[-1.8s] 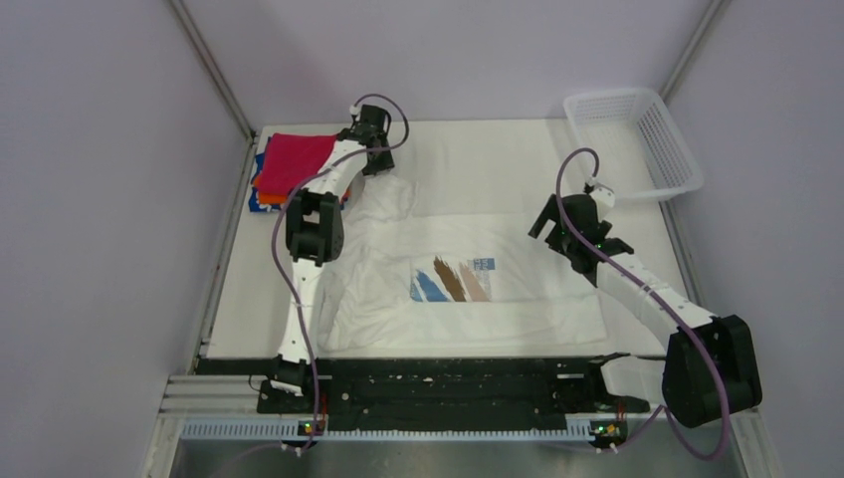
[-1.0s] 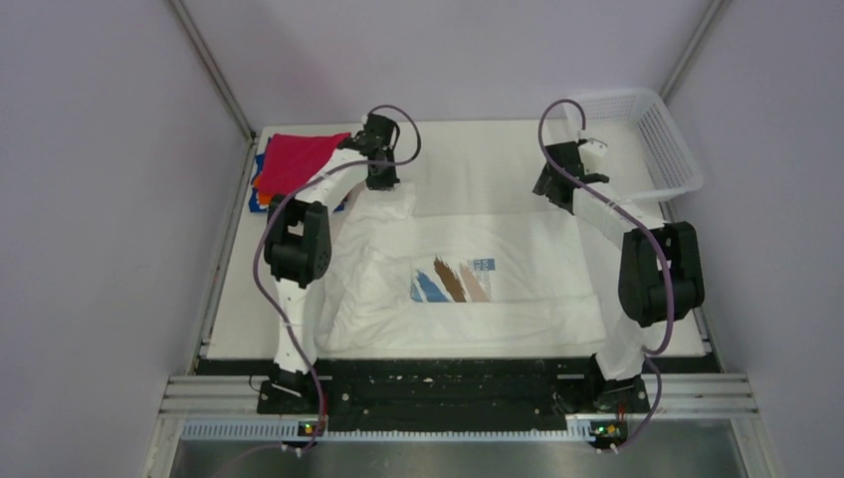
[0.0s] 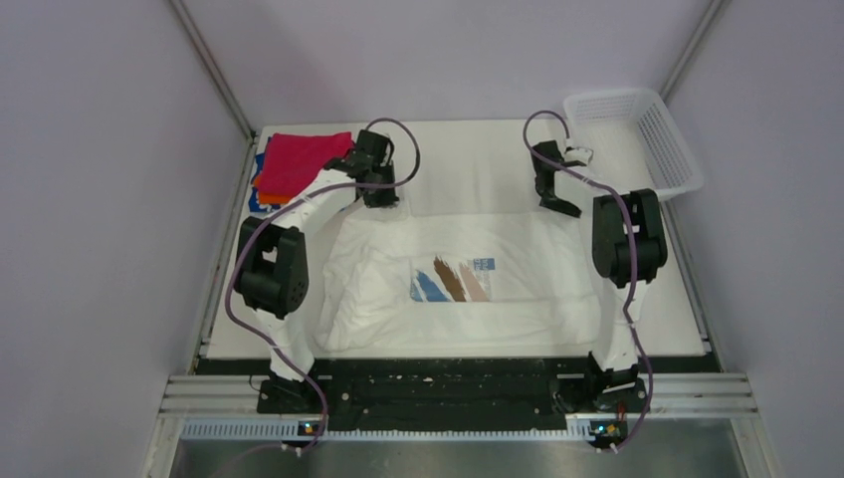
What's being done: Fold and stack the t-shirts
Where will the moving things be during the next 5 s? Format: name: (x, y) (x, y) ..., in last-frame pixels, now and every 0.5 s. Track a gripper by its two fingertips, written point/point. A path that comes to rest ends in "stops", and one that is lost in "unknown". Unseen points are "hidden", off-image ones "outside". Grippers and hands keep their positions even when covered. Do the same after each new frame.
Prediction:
white t-shirt with brushstroke print: (459, 283) (460, 284) (462, 293) (462, 299) stops
robot's left gripper: (393, 205)/(393, 205) (384, 216)/(384, 216) (375, 242)/(375, 242) (366, 259)/(366, 259) (359, 285)/(359, 285) (345, 332)/(377, 325) (360, 296)/(396, 288) (404, 318)/(440, 321) (420, 327)/(453, 337) (425, 326)/(462, 336) (429, 330)/(465, 341)
robot's right gripper: (560, 209)/(579, 214) (572, 216)/(573, 217) (577, 231)/(577, 232) (581, 241)/(582, 242) (587, 268)/(589, 269) (573, 281)/(609, 301) (563, 264)/(600, 284) (560, 263)/(596, 281) stops

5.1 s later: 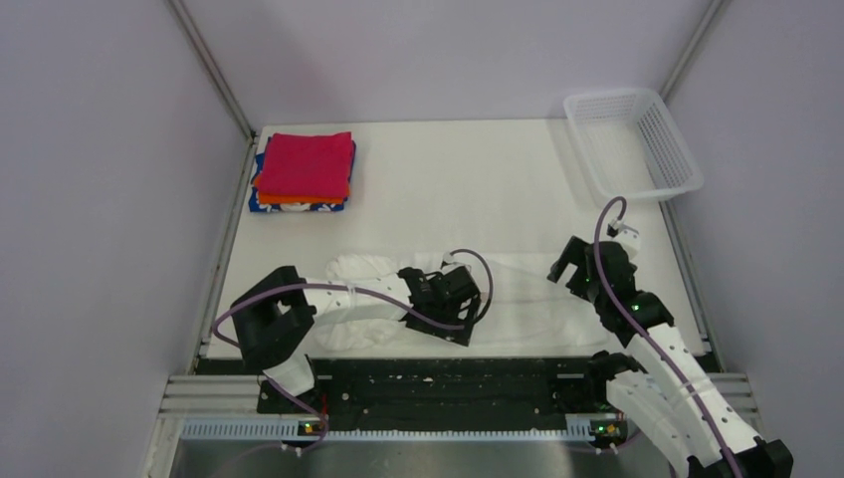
white t-shirt with brushstroke print: (462, 304) (462, 304) (462, 304) (462, 304) (462, 304) (463, 285) (464, 250) (460, 241) stops
robot's left gripper: (428, 331)/(464, 342) (430, 318)/(467, 331) (401, 306)/(439, 311) (409, 339)/(445, 349) (387, 278)/(423, 271) (388, 253)/(413, 230) (452, 156)/(465, 131) (463, 149)/(477, 127) (454, 147)/(485, 133) (407, 325)/(436, 322) (418, 345)/(429, 343)
robot's right gripper: (554, 266)/(591, 283) (552, 266)/(588, 283) (551, 266)/(587, 282) (550, 269)/(587, 284) (531, 262)/(565, 277) (510, 270)/(542, 282) (460, 304)/(489, 302) (451, 306)/(481, 297) (493, 296)/(528, 300) (504, 321)/(530, 324) (508, 326)/(523, 328)

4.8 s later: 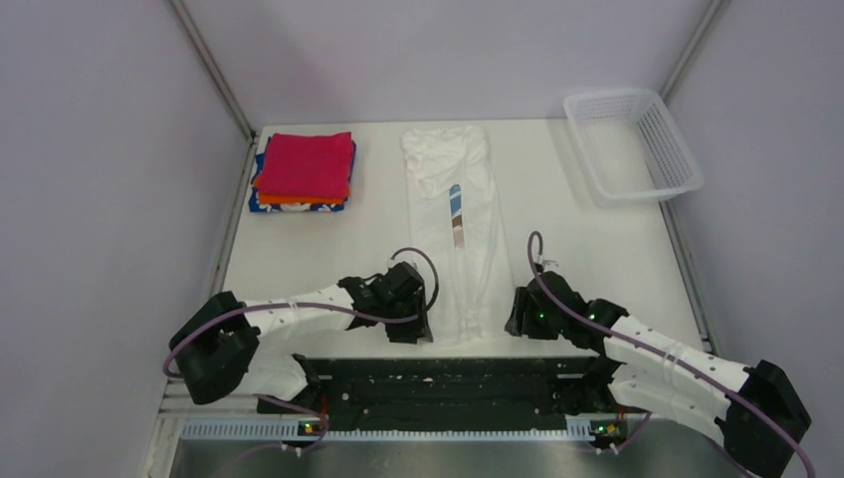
white t-shirt with brushstroke print: (459, 239) (459, 239) (459, 242) (456, 238) (454, 213) (454, 200) stops
robot's left gripper: (417, 341)/(432, 339) (427, 345)/(427, 345) (427, 346)/(427, 346) (436, 317)/(436, 317) (425, 252)/(425, 252) (415, 208)/(415, 208) (411, 201)/(418, 197) (390, 215)/(417, 198) (380, 251)/(408, 234) (380, 254)/(408, 237) (401, 266)/(422, 254)
robot's right gripper: (507, 326)/(526, 327) (511, 330)/(519, 331) (507, 336)/(508, 336) (497, 313)/(498, 313) (493, 244)/(493, 244) (489, 202)/(489, 202) (486, 189)/(490, 191) (475, 195)/(503, 204) (435, 213)/(462, 215) (445, 171)/(473, 180) (493, 220)/(522, 232)

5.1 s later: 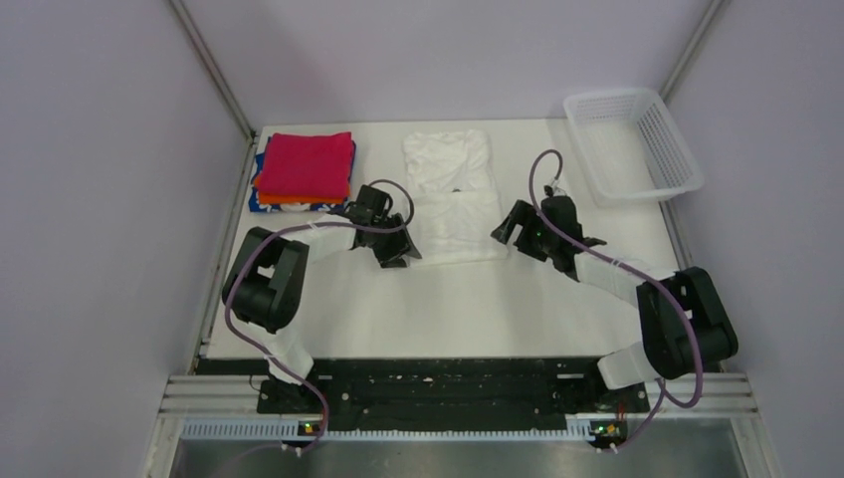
white t-shirt with brushstroke print: (454, 199) (454, 200) (454, 214) (454, 231) (455, 219) (455, 207) (452, 207) (453, 208) (447, 205) (391, 180) (356, 156)
robot's left gripper: (407, 265)/(420, 257) (416, 264)/(416, 264) (410, 273)/(410, 273) (401, 280)/(401, 280) (405, 197)/(405, 197) (410, 167)/(410, 167) (394, 184)/(421, 170) (407, 202)/(427, 194) (416, 203)/(416, 203) (361, 161)/(361, 161) (341, 131)/(341, 131)
robot's right gripper: (493, 233)/(518, 244) (493, 250)/(509, 257) (502, 268)/(502, 268) (500, 276)/(500, 276) (507, 208)/(507, 208) (504, 177)/(504, 177) (491, 167)/(513, 182) (512, 187)/(538, 200) (539, 202)/(569, 217) (552, 203)/(583, 219) (554, 203)/(586, 220)

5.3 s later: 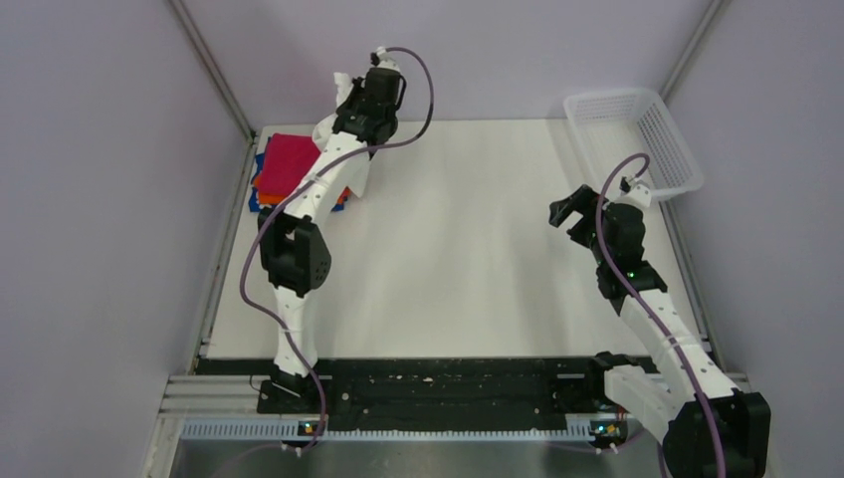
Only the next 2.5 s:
white t-shirt with brushstroke print: (346, 141) (330, 144) (315, 152) (305, 154) stops
robot's left gripper: (340, 112)/(340, 112) (315, 115)/(315, 115) (272, 138)/(272, 138) (254, 146)/(288, 136) (300, 166)/(335, 151) (341, 251)/(374, 240)
robot's right gripper: (554, 204)/(586, 220) (556, 206)/(588, 224) (557, 211)/(589, 229) (557, 215)/(589, 234) (561, 223)/(593, 243) (555, 258)/(587, 277)

